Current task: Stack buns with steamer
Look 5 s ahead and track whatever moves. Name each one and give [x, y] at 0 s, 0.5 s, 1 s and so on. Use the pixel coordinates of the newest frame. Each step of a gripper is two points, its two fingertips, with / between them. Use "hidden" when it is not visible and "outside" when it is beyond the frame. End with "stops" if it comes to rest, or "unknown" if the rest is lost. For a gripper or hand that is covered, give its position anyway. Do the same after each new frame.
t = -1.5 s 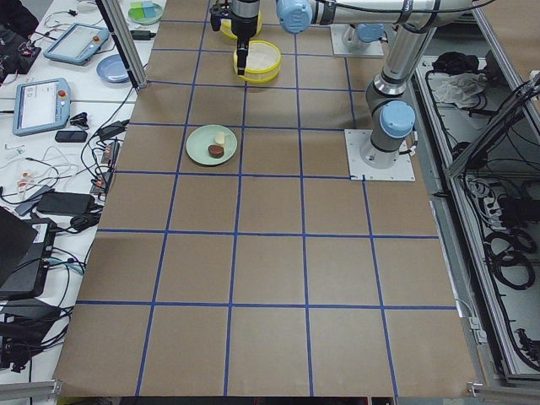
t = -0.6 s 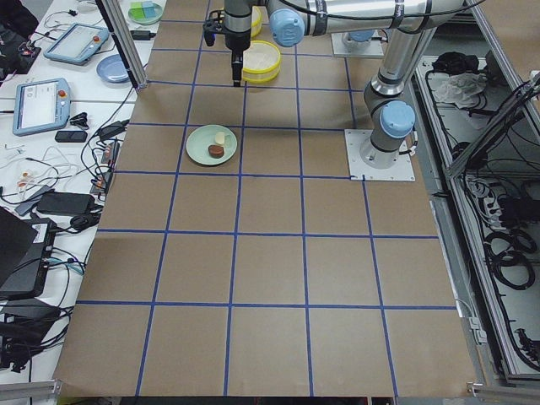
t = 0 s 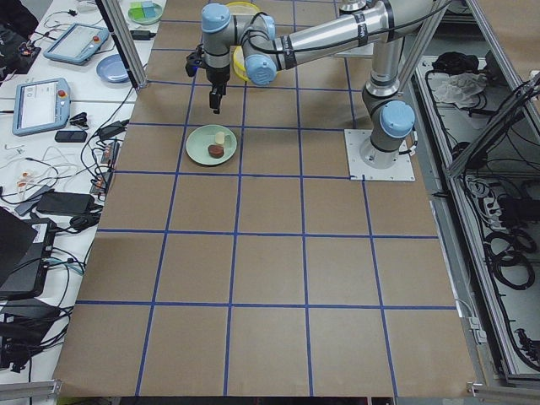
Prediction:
cream bun: [220, 138] [220, 138] [220, 138] [220, 138] [219, 121] [218, 102] hidden hidden hidden hidden hidden
yellow steamer tier: [240, 21] [240, 21] [240, 21] [240, 21] [241, 15] [242, 9] [242, 6] [243, 3] [242, 2] [241, 6] [244, 11]
robot's left gripper: [218, 114]/[223, 97] [213, 131]/[223, 116] [215, 142]/[227, 129] [217, 144]/[225, 137] [217, 134]/[218, 133] [218, 102]/[218, 101] [230, 73]/[230, 72] [245, 58]/[245, 57] [255, 58]/[254, 56] [257, 63]/[254, 52] [254, 63]/[250, 45]
robot's right gripper: outside outside [244, 7]/[245, 2] [244, 10]/[244, 6] [244, 9]/[245, 8] outside outside outside outside outside outside

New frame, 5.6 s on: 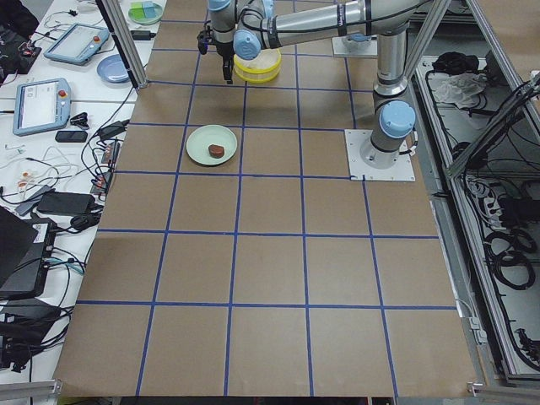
brown bun: [216, 151] [216, 151] [216, 151] [216, 151] [216, 151] [214, 145] [211, 137] [215, 116] [225, 86] [236, 68] [246, 59]
yellow steamer tier: [249, 18] [251, 27] [253, 37] [255, 46] stops
robot's left gripper: [231, 83]/[232, 67] [222, 118]/[226, 101] [212, 142]/[217, 125] [215, 152]/[222, 135] [217, 156]/[224, 141] [218, 151]/[220, 148] [212, 143]/[213, 141] [216, 131]/[217, 130] [227, 98]/[227, 96] [247, 60]/[246, 58] [259, 50]/[259, 49]
robot's right gripper: [248, 12]/[248, 11] [260, 19]/[260, 18] [261, 30]/[261, 29] [260, 33]/[261, 32] [262, 35]/[262, 34] [262, 36]/[262, 35] [259, 35]/[262, 26] [251, 1]/outside outside stops

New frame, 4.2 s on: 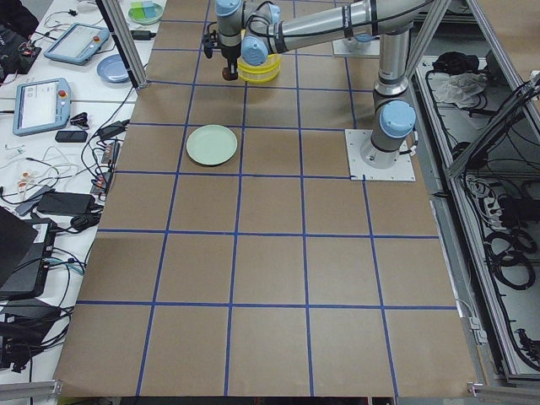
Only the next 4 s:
brown bun: [229, 73] [240, 64] [250, 55] [258, 47] stops
robot's left gripper: [234, 80]/[234, 78] [254, 53]/[253, 51] [262, 49]/[261, 47] [263, 54]/[262, 49] [262, 59]/[259, 43] [249, 69]/[248, 53] [239, 80]/[241, 63] [243, 78]/[246, 62] [245, 76]/[248, 60]

